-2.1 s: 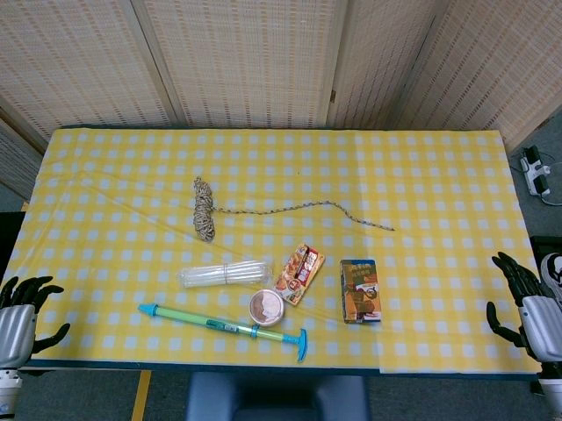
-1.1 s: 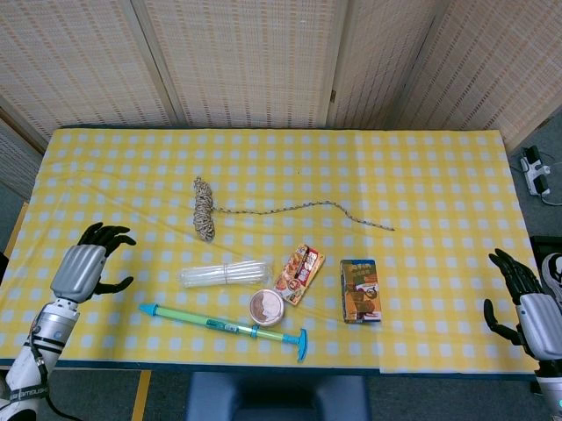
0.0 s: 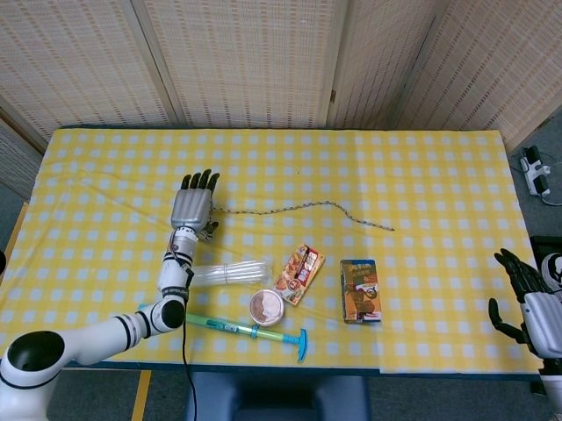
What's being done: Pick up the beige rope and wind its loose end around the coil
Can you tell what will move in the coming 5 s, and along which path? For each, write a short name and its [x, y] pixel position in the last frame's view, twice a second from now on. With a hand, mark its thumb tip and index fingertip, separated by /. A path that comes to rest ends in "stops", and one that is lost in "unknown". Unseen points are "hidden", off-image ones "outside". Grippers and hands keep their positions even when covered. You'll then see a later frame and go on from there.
beige coiled rope: [234, 210] [234, 210] [234, 206] [234, 208] [237, 213] [245, 222] [254, 245] [256, 282] [249, 285] [239, 258] [235, 259]
left robot hand: [217, 224]/[218, 174] [212, 227]/[210, 182] [196, 229]/[192, 185] [199, 230]/[193, 198] [202, 226]/[198, 206] [211, 235]/[210, 217] [225, 261]/[228, 240] [234, 299]/[241, 276] [225, 299]/[231, 276] [210, 269]/[211, 246] [204, 270]/[205, 247]
right robot hand: [492, 299]/[494, 254] [499, 303]/[503, 258] [499, 304]/[503, 259] [499, 305]/[504, 259] [500, 305]/[504, 259] [483, 297]/[483, 253] [458, 289]/[451, 246] [434, 285]/[422, 246] [402, 270]/[387, 241] [364, 245]/[350, 229] [342, 235]/[331, 221]

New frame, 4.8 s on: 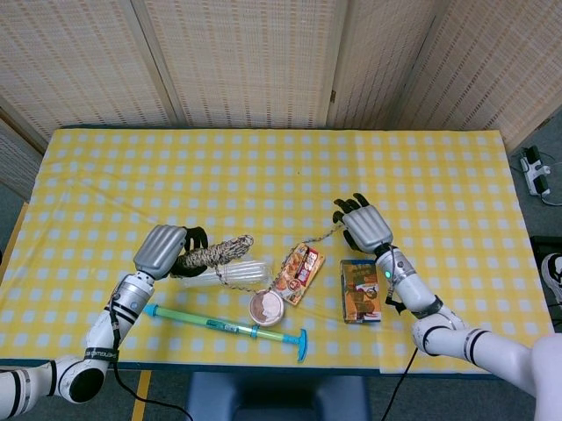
beige coiled rope: [235, 257] [234, 261] [231, 261] [228, 260] [227, 261] [226, 259] [227, 254] [245, 260] [261, 260] [251, 242] [231, 209]
left robot hand: [205, 268]/[205, 245] [204, 273]/[205, 251] [201, 273]/[201, 251] [198, 272]/[198, 251] [197, 272]/[198, 252] [195, 272]/[196, 251] [203, 268]/[202, 247] [231, 274]/[232, 253] [256, 273]/[257, 252] [252, 251]/[248, 231] [230, 217]/[221, 201]
right robot hand: [345, 232]/[335, 220] [336, 239]/[326, 222] [332, 240]/[325, 226] [328, 236]/[322, 226] [328, 235]/[324, 228] [328, 234]/[323, 228] [325, 226]/[322, 220] [307, 214]/[304, 208] [285, 212]/[283, 205] [273, 222]/[269, 216] [295, 249]/[292, 242]

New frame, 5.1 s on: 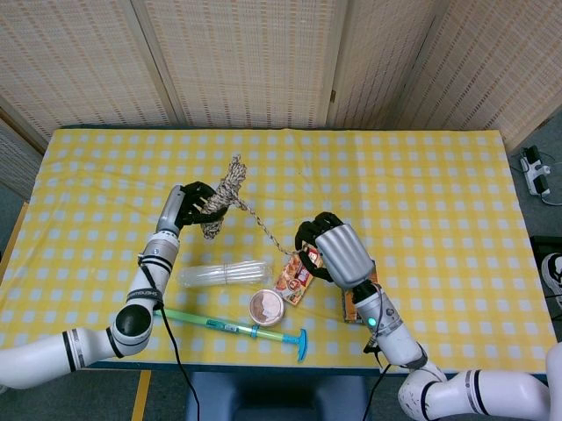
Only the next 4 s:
beige coiled rope: [227, 202] [217, 193] [245, 236] [258, 263] [256, 260] [244, 246] [232, 217] [214, 205] [205, 213]
left robot hand: [226, 210]/[216, 195] [211, 203]/[200, 183] [240, 251]/[235, 228] [252, 277]/[252, 254] [250, 272]/[250, 250] [246, 255]/[243, 235] [231, 229]/[223, 210] [213, 219]/[204, 196] [201, 225]/[192, 203]
right robot hand: [301, 254]/[299, 248] [317, 253]/[314, 247] [293, 240]/[287, 227] [274, 231]/[270, 221] [267, 238]/[263, 232] [262, 257]/[258, 251] [277, 268]/[272, 254] [317, 272]/[303, 225] [393, 279]/[387, 229]

